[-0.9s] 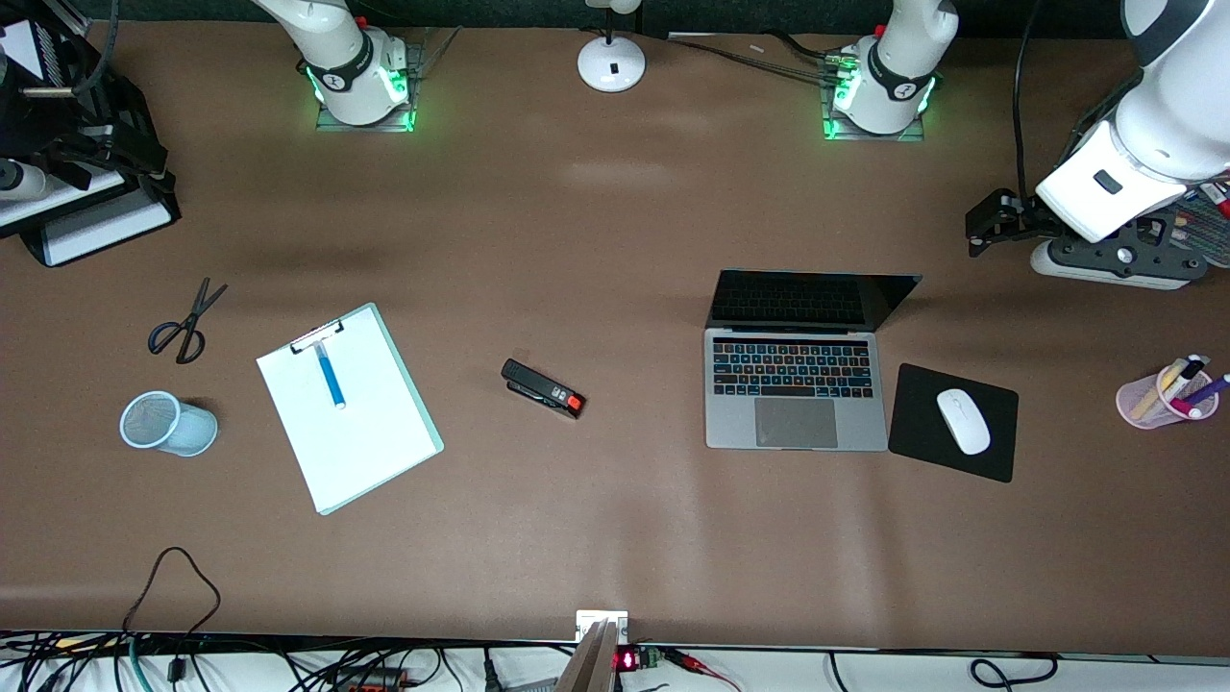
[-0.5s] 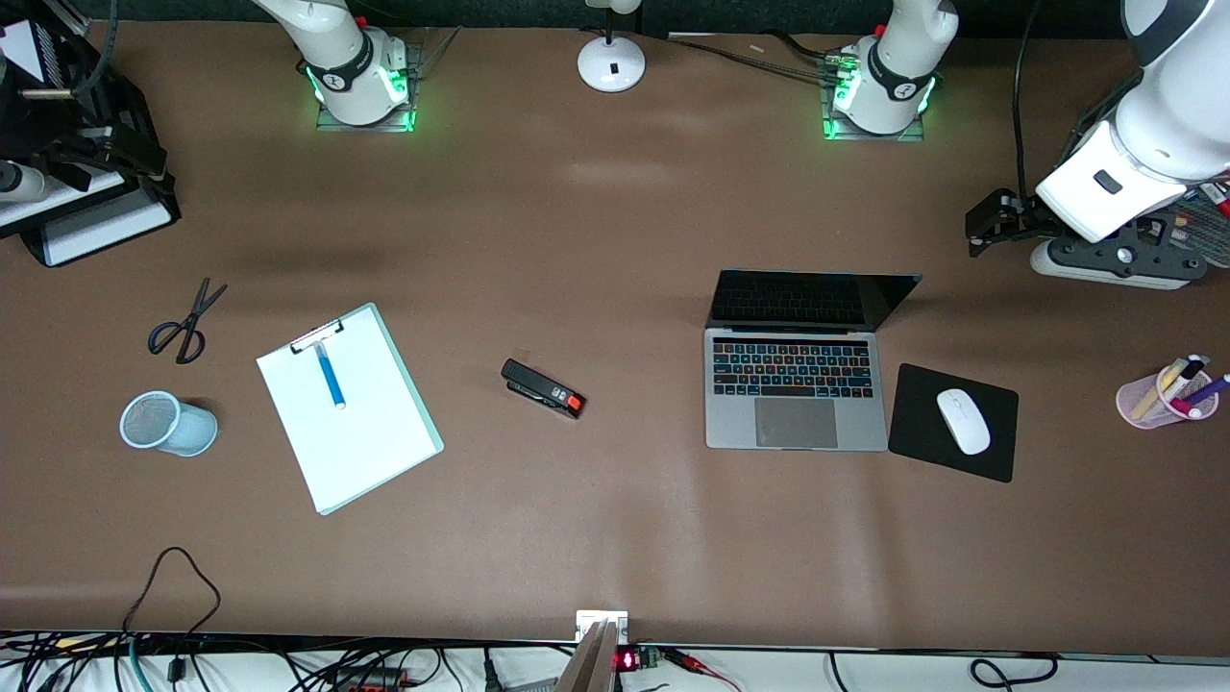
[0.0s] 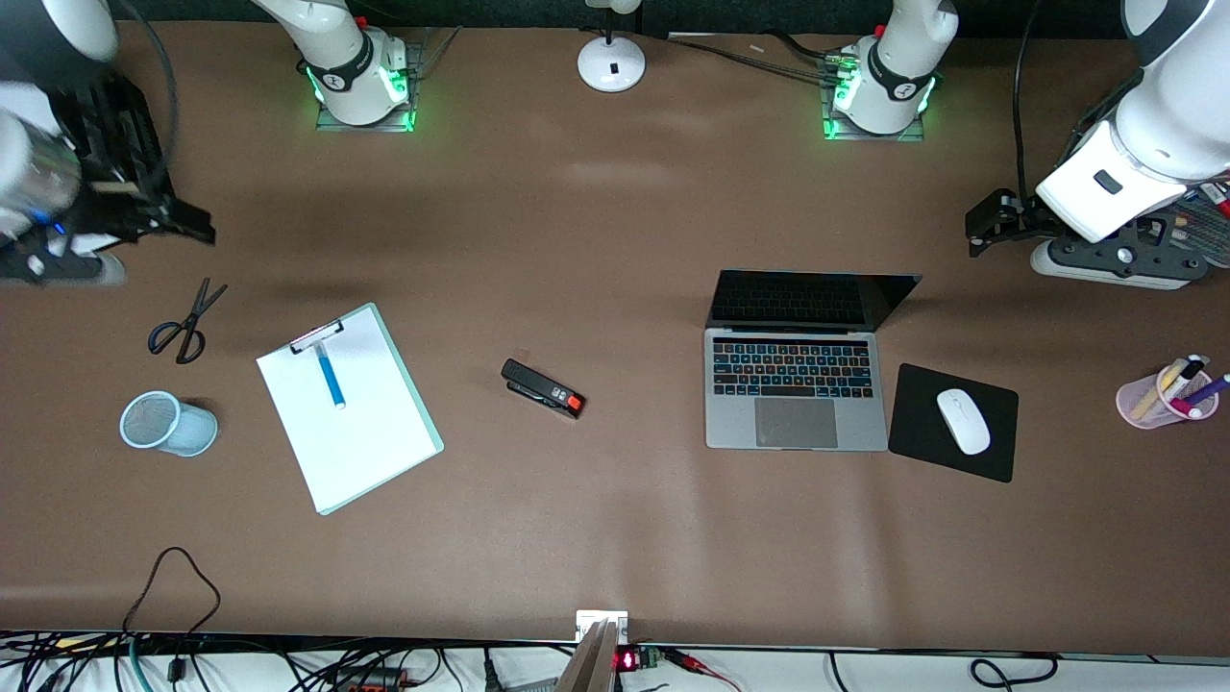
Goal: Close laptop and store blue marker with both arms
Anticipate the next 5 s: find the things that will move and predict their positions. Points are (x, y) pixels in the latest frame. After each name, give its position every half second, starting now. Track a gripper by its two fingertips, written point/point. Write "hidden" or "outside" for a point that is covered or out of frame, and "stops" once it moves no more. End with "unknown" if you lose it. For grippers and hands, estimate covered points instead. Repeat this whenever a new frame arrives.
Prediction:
blue marker: (331, 375) (331, 375) (331, 375) (331, 375) (331, 375) (331, 375) (331, 375) (323, 374) (271, 378) (182, 402) (122, 405)
robot's left gripper: (972, 256)/(1052, 265) (977, 267)/(1058, 276) (973, 276)/(1052, 286) (969, 290)/(1027, 297) (980, 281)/(982, 282) (957, 251)/(957, 251) (919, 230)/(920, 230) (875, 232)/(875, 232) (826, 249)/(826, 249) (823, 268)/(824, 269) (825, 300)/(825, 300)
robot's right gripper: (138, 238)/(208, 239) (208, 324)/(270, 314) (270, 367)/(312, 352) (307, 386)/(338, 373) (316, 394)/(341, 382) (323, 399)/(343, 389) (327, 401)/(340, 395) (329, 402)/(338, 398) (278, 403)/(288, 398) (183, 404)/(193, 395) (117, 411)/(126, 400)

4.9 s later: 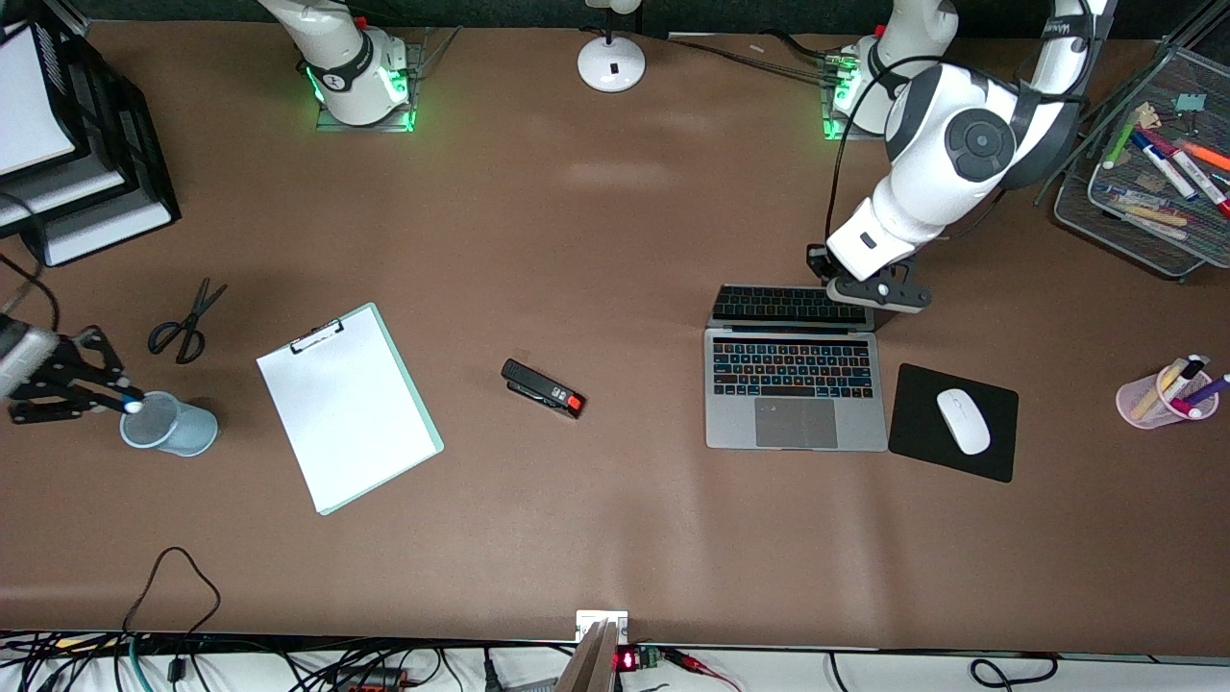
blue marker: (121, 404) (125, 410) (133, 415) (146, 419) (163, 427) stops
robot's left gripper: (823, 289)/(823, 289) (819, 344)/(819, 344) (811, 394)/(811, 394) (803, 419)/(803, 419) (792, 441)/(793, 441) (805, 444)/(806, 444) (867, 390)/(868, 390) (917, 333)/(948, 343) (954, 295)/(1028, 315) (976, 291)/(1053, 310) (992, 279)/(1072, 284)
robot's right gripper: (131, 408)/(140, 398) (109, 420)/(118, 410) (127, 432)/(134, 421) (138, 435)/(146, 424) (108, 447)/(141, 400) (101, 430)/(138, 381) (69, 387)/(126, 349) (82, 314)/(148, 295) (93, 258)/(163, 256) (94, 222)/(169, 222) (109, 202)/(182, 207)

